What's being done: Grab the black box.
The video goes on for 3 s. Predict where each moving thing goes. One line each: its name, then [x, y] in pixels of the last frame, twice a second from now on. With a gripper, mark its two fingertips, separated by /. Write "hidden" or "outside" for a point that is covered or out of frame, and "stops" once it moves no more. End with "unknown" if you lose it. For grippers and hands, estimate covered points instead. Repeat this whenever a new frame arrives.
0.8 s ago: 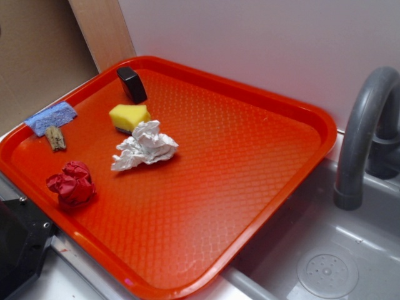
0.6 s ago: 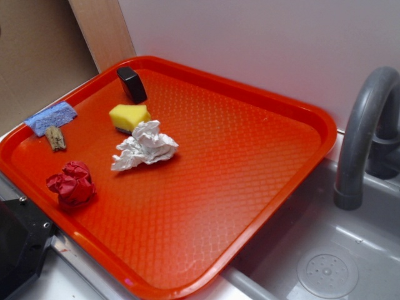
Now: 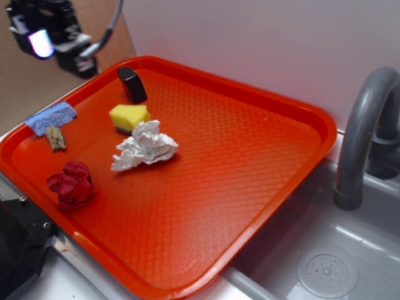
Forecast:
black box: [132, 85] [132, 85] [132, 85] [132, 85] [132, 85] [132, 70] [129, 28]
robot's right gripper: [53, 56]/[87, 68] [74, 61]/[118, 56] [80, 78]/[118, 65] [109, 70]/[147, 56] [118, 91]/[154, 80] [125, 91]/[150, 87] [141, 13]/[166, 18]

